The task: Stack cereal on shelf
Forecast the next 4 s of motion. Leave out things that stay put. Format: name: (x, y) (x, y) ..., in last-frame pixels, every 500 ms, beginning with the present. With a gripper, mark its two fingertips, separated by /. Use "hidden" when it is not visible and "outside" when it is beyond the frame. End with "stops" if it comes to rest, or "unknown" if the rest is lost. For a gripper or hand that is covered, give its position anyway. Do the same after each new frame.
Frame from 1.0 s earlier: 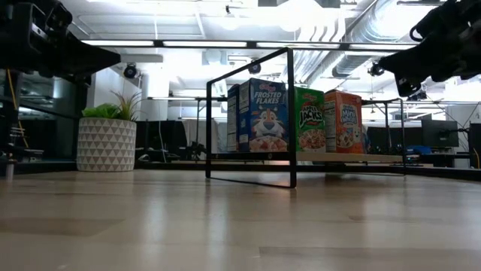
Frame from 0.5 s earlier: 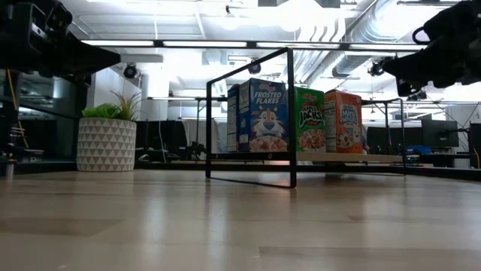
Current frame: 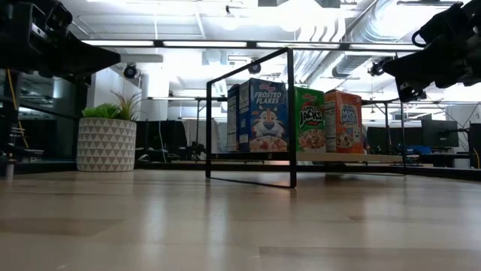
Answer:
robot's left gripper: (122, 60)/(122, 60) (128, 64)/(128, 64) (131, 71)/(131, 71) stops

